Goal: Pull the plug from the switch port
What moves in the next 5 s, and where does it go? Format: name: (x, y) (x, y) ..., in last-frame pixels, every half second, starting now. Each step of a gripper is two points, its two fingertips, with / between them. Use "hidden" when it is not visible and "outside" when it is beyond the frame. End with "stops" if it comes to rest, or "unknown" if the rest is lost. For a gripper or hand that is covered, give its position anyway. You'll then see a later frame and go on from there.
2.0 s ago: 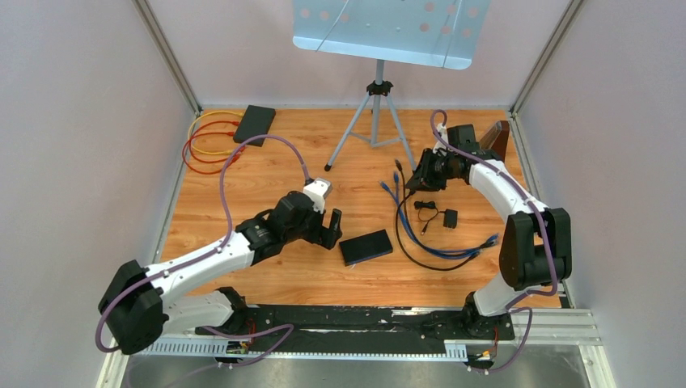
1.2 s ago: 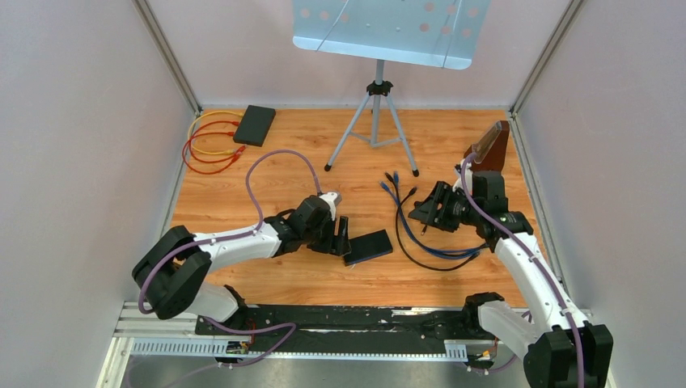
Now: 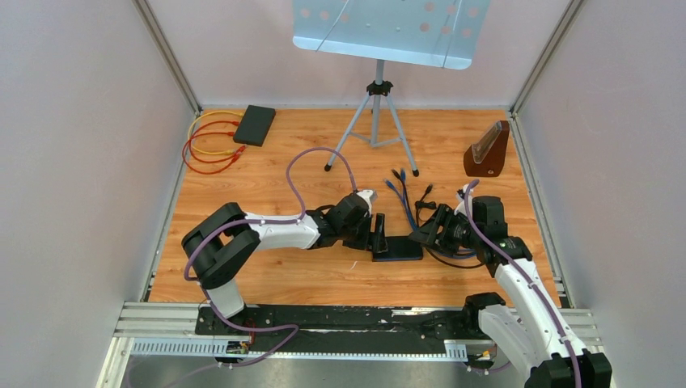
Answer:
robot's left gripper: (366, 243)/(387, 247) (314, 200)/(343, 203) (231, 168)/(260, 158) (223, 164)/(248, 154) (222, 172)/(245, 160) (222, 170)/(244, 158) (219, 169)/(242, 157) (220, 173)/(243, 161) (213, 153)/(236, 142) (215, 172)/(238, 162) (216, 186)/(235, 182)
robot's right gripper: (410, 236)/(421, 243) (406, 236)/(420, 245) (403, 239)/(416, 249) (402, 239)/(416, 249) (401, 240)/(415, 251) (401, 245)/(415, 256) (401, 246)/(415, 257) (401, 247)/(415, 258) stops

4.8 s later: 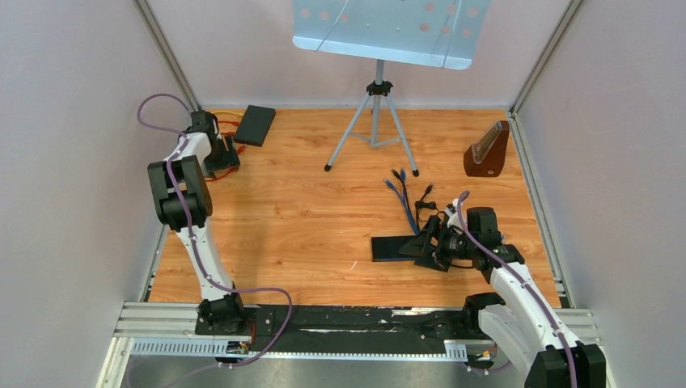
black switch with red and yellow cables: (255, 125) (256, 126) (259, 130) (262, 137) (267, 155) (268, 160) (268, 160) (268, 160) (268, 160) (269, 164) (269, 181)
yellow ethernet cable: (213, 134) (214, 138) (216, 152) (224, 169) (248, 195) (253, 200) (253, 200) (253, 200) (254, 201) (270, 212) (284, 234)
red ethernet cable: (214, 145) (217, 153) (229, 166) (243, 182) (268, 197) (273, 200) (273, 200) (273, 201) (274, 207) (280, 217) (301, 236)
red ethernet cable: (212, 158) (218, 167) (234, 185) (259, 202) (290, 227) (291, 212) (290, 209) (290, 209) (288, 210) (295, 212) (315, 225)
robot's left gripper: (215, 177)/(236, 169) (225, 189)/(239, 186) (251, 207)/(259, 206) (287, 229)/(293, 228) (319, 263)/(327, 262) (300, 236)/(329, 231) (251, 207)/(278, 194) (254, 204)/(280, 193) (256, 222)/(280, 210) (274, 242)/(300, 231) (303, 267)/(331, 258)
robot's right gripper: (400, 250)/(414, 261) (400, 253)/(413, 263) (400, 256)/(413, 266) (400, 256)/(412, 266) (401, 259)/(412, 266) (399, 250)/(412, 259) (361, 239)/(381, 244) (358, 242)/(376, 246) (357, 245)/(376, 247) (363, 253)/(381, 255) (365, 256)/(383, 259)

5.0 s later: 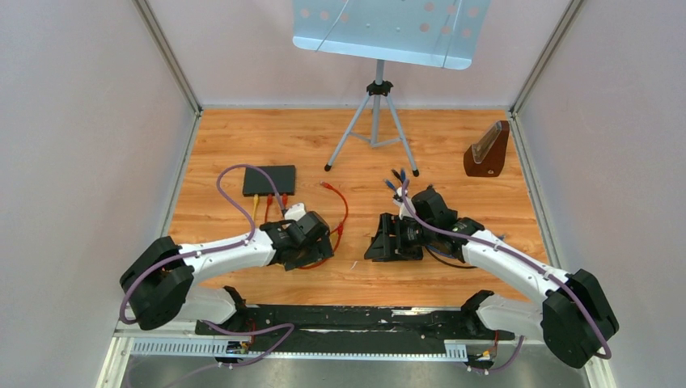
black switch without cables: (397, 248) (397, 248) (397, 248) (397, 248) (397, 248) (397, 248) (397, 248) (397, 248) (410, 247) (424, 247) (431, 247)
black switch with red and yellow cables: (269, 180) (272, 192) (272, 194) (274, 196) (285, 214) (290, 223) stops
yellow ethernet cable: (284, 234) (288, 247) (288, 250) (290, 253) (303, 280) (310, 288) stops
red ethernet cable: (301, 236) (300, 237) (300, 237) (302, 240) (316, 271) (323, 281) (320, 274) stops
red ethernet cable: (315, 224) (315, 234) (315, 236) (318, 239) (331, 270) (339, 278) (337, 273) stops
blue ethernet cables: (435, 225) (435, 225) (435, 225) (435, 225) (435, 225) (435, 225) (435, 225) (435, 225) (443, 222) (450, 218) (454, 215)
black ethernet cable: (445, 237) (445, 237) (445, 237) (445, 237) (445, 237) (445, 237) (445, 237) (445, 237) (454, 232) (462, 227) (467, 223)
robot's left gripper: (302, 264)/(330, 255) (289, 268)/(319, 259) (268, 256)/(298, 244) (262, 256)/(294, 247) (249, 240)/(280, 227) (255, 235)/(285, 224) (257, 231)/(287, 221) stops
robot's right gripper: (365, 256)/(383, 259) (349, 233)/(364, 235) (318, 237)/(325, 236) (309, 248)/(316, 247) (318, 297)/(325, 293) (335, 315)/(343, 309) (336, 254)/(350, 250) (359, 246)/(372, 245) (368, 252)/(382, 252) (376, 246)/(391, 245) (380, 232)/(394, 233)

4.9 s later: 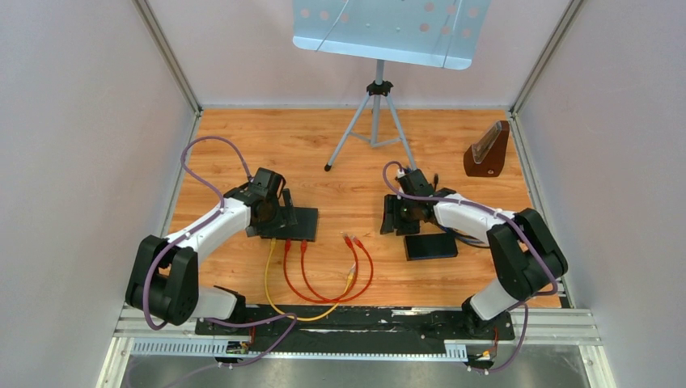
black switch with red and yellow cables: (290, 223) (290, 223) (294, 227) (300, 234) (305, 241) (311, 249) (314, 252) (311, 246) (309, 241) stops
yellow ethernet cable: (309, 287) (309, 287) (312, 290) (318, 295) (324, 300) (330, 304) (332, 307) (333, 303) stops
red ethernet cable: (320, 274) (320, 274) (325, 277) (333, 283) (341, 288) (349, 293) (353, 296) (353, 287) (353, 278) stops
red ethernet cable: (337, 273) (337, 273) (341, 276) (349, 282) (357, 288) (365, 293) (369, 296) (369, 285) (367, 273) stops
robot's left gripper: (262, 232)/(291, 224) (263, 230)/(291, 222) (257, 223)/(285, 215) (267, 231)/(292, 222) (285, 254)/(309, 246) (284, 260)/(309, 251) (283, 245)/(310, 238) (274, 240)/(300, 231) (279, 247)/(306, 239) (278, 252)/(304, 244) (282, 252)/(305, 246)
robot's right gripper: (381, 232)/(395, 233) (383, 251)/(395, 252) (349, 226)/(363, 229) (317, 227)/(331, 230) (327, 246)/(341, 247) (336, 248)/(354, 246) (340, 273)/(354, 275) (332, 268)/(343, 271) (330, 252)/(338, 254) (330, 256)/(338, 260) (330, 248)/(337, 255)

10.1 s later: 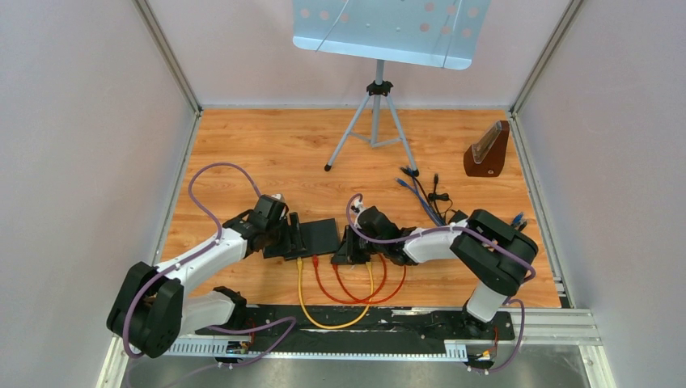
red ethernet cable: (371, 274) (378, 283) (378, 283) (378, 281) (369, 235) (365, 201) (357, 196) stops
robot's left gripper: (284, 253)/(305, 247) (280, 254)/(302, 248) (276, 252)/(300, 246) (275, 253)/(299, 247) (271, 251)/(298, 244) (269, 251)/(296, 243) (268, 251)/(296, 243) (268, 253)/(296, 245) (273, 245)/(301, 239) (276, 243)/(304, 237) (277, 251)/(302, 245)
robot's right gripper: (333, 262)/(335, 262) (345, 272)/(357, 269) (355, 296)/(364, 291) (355, 298)/(356, 298) (346, 233)/(347, 233) (341, 201)/(342, 201) (332, 200)/(335, 199) (336, 216)/(343, 214) (334, 263)/(343, 265) (320, 262)/(327, 266) (314, 254)/(321, 261)

